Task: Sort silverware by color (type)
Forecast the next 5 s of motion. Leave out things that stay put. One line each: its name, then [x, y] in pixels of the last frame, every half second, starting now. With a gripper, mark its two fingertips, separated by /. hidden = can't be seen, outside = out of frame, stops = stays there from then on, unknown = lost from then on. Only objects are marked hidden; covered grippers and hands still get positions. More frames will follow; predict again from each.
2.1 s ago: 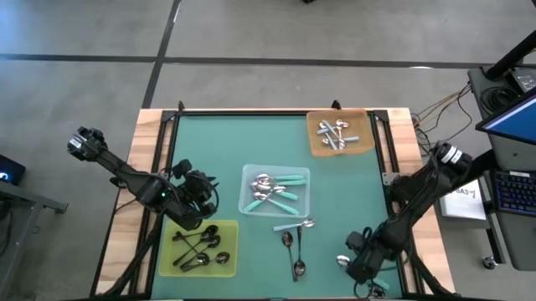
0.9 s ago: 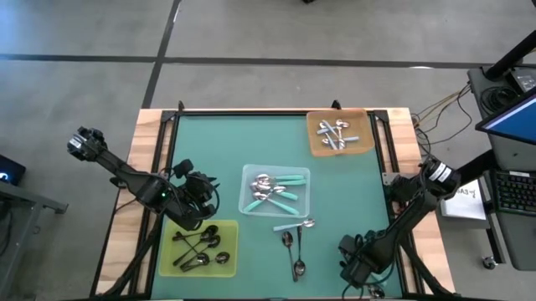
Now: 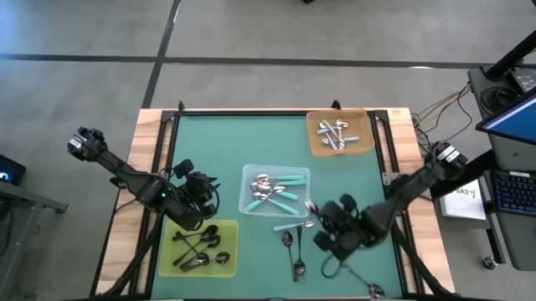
spoon with mint green handle: [325, 222] [291, 194] [281, 198] stops
black metal spoon: [363, 281] [363, 281] [363, 281] [363, 281] [363, 281] [363, 281] [363, 281] [341, 255] [313, 222] [292, 212] [283, 209]
robot's left gripper: [218, 179]/[220, 183] [219, 178]/[221, 182] [232, 201]/[233, 205] [240, 208]/[242, 212] [247, 211]/[248, 216] [246, 210]/[246, 215] [245, 210]/[246, 215] [259, 215]/[260, 219] [267, 213]/[268, 218] [265, 199]/[269, 210] [267, 199]/[270, 210]
robot's right gripper: [320, 220]/[320, 220] [286, 175]/[286, 174] [284, 200]/[288, 193] [327, 254]/[331, 248] [358, 280]/[362, 275] [359, 279]/[363, 274] [362, 273]/[362, 273] [336, 243]/[336, 243] [300, 211]/[300, 211] [279, 204]/[279, 204] [272, 202]/[272, 202]

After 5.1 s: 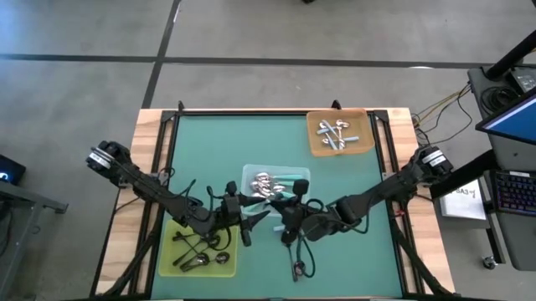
black metal spoon: [281, 208] [278, 205] [274, 196] [241, 220] [219, 240] [216, 240] stops
black metal spoon: [299, 255] [299, 255] [299, 255] [299, 255] hidden hidden hidden hidden [296, 234] [277, 215] [268, 216]
robot's left gripper: [267, 199]/[270, 210] [267, 201]/[268, 201] [267, 192]/[267, 192] [244, 207]/[244, 207] [200, 227]/[200, 228] [206, 237]/[206, 242] [208, 238]/[207, 244] [212, 235]/[211, 241] [229, 229]/[228, 236] [259, 227]/[259, 234] [257, 212]/[259, 219]
robot's right gripper: [270, 201]/[270, 201] [267, 200]/[267, 200] [271, 198]/[272, 193] [284, 229]/[286, 223] [293, 241]/[295, 236] [295, 249]/[300, 242] [299, 253]/[304, 248] [307, 248]/[308, 248] [297, 237]/[297, 237] [271, 209]/[271, 209] [262, 213]/[262, 213]

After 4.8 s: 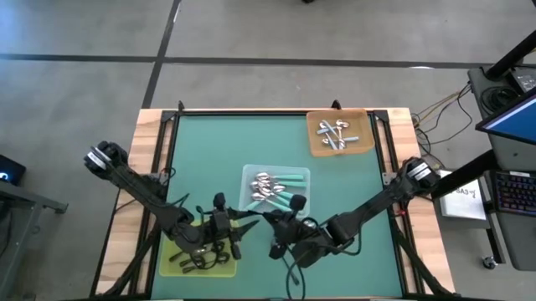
black metal spoon: [269, 217] [266, 216] [262, 213] [257, 209] [243, 214] [201, 240] [190, 249] stops
robot's left gripper: [257, 213]/[259, 220] [257, 213]/[258, 216] [257, 212]/[257, 212] [257, 207]/[257, 207] [249, 210]/[249, 210] [209, 227]/[209, 227] [193, 231]/[193, 233] [206, 244]/[205, 252] stops
robot's right gripper: [264, 212]/[264, 212] [262, 211]/[262, 211] [262, 212]/[262, 211] [266, 215]/[270, 206] [287, 207]/[293, 196] [293, 214]/[299, 204] [297, 242]/[303, 235] [292, 259]/[298, 252] [289, 265]/[294, 257] [289, 263]/[294, 254] [291, 257]/[292, 256]

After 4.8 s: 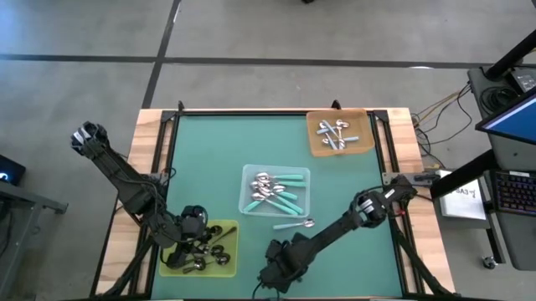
black metal spoon: hidden hidden [269, 206] [260, 202] [256, 202] [252, 201] [241, 207] [220, 224] [197, 236] [195, 231] [195, 230]
robot's left gripper: [206, 245]/[204, 253] [214, 240]/[212, 249] [233, 206]/[236, 215] [236, 198]/[240, 206] [237, 196]/[241, 203] [239, 196]/[240, 196] [233, 193]/[233, 193] [218, 224]/[218, 224] [204, 241]/[204, 241] [180, 238]/[180, 245] [200, 230]/[202, 238]
robot's right gripper: [289, 260]/[292, 255] [287, 245]/[287, 245] [269, 200]/[269, 200] [259, 197]/[259, 197] [256, 198]/[256, 198] [256, 198]/[256, 198] [270, 213]/[272, 206] [292, 230]/[294, 224] [295, 233]/[297, 227] [300, 237]/[301, 232] [297, 233]/[297, 228]

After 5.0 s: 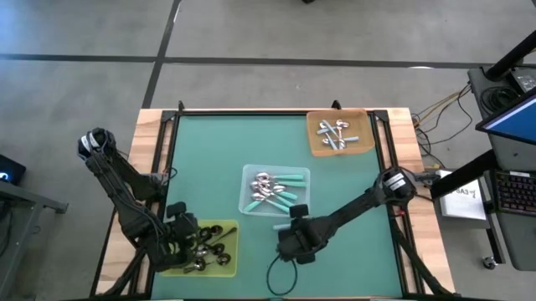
spoon with light blue handle: [296, 225] hidden hidden hidden [295, 228] [285, 229] [271, 201] [258, 182] [254, 181] [252, 180] [253, 177]
robot's left gripper: [200, 230]/[202, 238] [203, 228]/[204, 235] [204, 227]/[205, 234] [204, 227]/[205, 234] [204, 227]/[206, 235] [217, 224]/[219, 231] [222, 188]/[227, 194] [227, 182]/[232, 188] [230, 177]/[236, 181] [238, 177]/[239, 178] [238, 177]/[239, 178]
robot's right gripper: [297, 233]/[297, 228] [291, 227]/[290, 221] [291, 227]/[290, 224] [290, 232]/[290, 228] [290, 233]/[290, 232] [282, 235]/[282, 235] [266, 201]/[266, 199] [251, 182]/[252, 181] [246, 181]/[246, 180] [245, 181]/[245, 180] [250, 183]/[251, 178]

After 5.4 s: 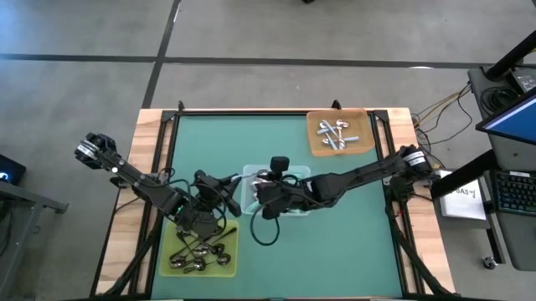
spoon with light blue handle: [253, 175] [257, 179] [266, 170] [301, 146] [337, 131] [346, 133] stops
robot's left gripper: [239, 175]/[240, 176] [246, 180]/[247, 181] [244, 176]/[249, 181] [242, 173]/[251, 184] [242, 174]/[250, 183] [219, 166]/[227, 176] [205, 170]/[210, 179] [219, 185]/[220, 197] [221, 188]/[223, 199] [217, 176]/[222, 186] [216, 176]/[220, 186]
robot's right gripper: [256, 183]/[258, 176] [253, 179]/[254, 173] [258, 172]/[258, 172] [312, 132]/[312, 131] [337, 129]/[338, 128] [335, 135]/[338, 131] [339, 143]/[341, 140] [332, 152]/[334, 149] [333, 157]/[335, 155] stops

